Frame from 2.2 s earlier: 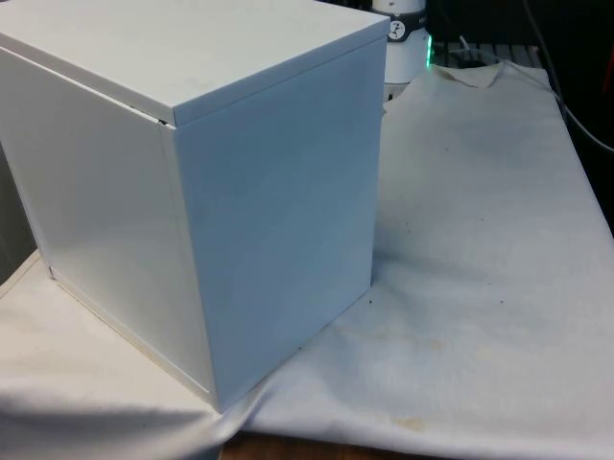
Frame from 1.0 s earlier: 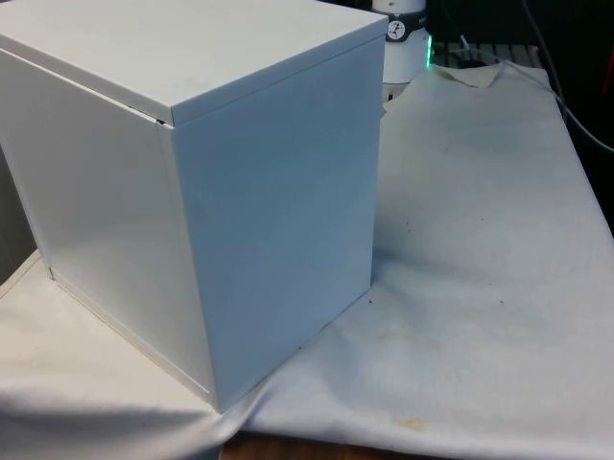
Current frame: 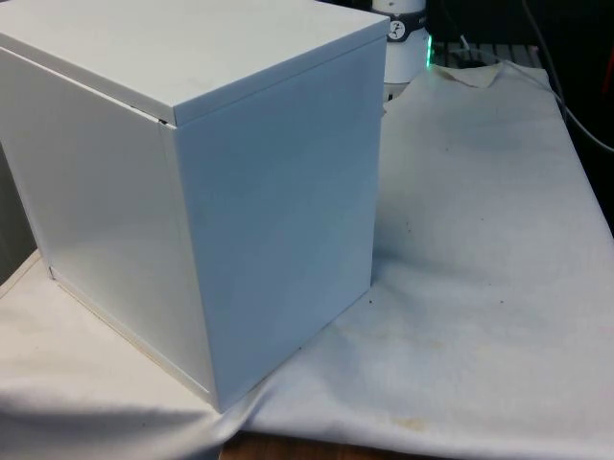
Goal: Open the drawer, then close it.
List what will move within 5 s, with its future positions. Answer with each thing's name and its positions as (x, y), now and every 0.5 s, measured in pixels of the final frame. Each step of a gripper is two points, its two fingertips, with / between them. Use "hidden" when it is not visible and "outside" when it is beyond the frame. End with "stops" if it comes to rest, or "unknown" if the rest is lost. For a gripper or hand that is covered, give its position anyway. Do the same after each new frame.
white drawer: hidden (244, 62) (251, 60) (264, 58) (286, 51) (307, 41) (328, 39) (333, 39) (334, 40) (334, 45) (334, 51)

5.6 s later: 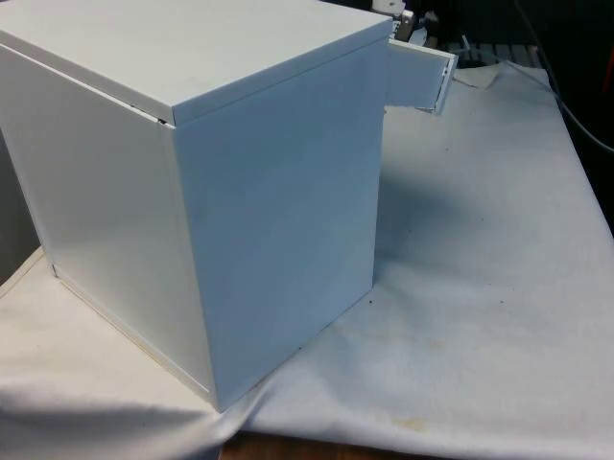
white drawer: (334, 57) (334, 57) (334, 57) (334, 57) (333, 57) (324, 52) (309, 46) (287, 47) (260, 57) hidden hidden
robot gripper: (393, 56)/(353, 46) (395, 65)/(353, 55) (393, 78)/(351, 67) (381, 82)/(341, 71) (371, 76)/(331, 66) (366, 55)/(325, 45) outside outside outside outside outside

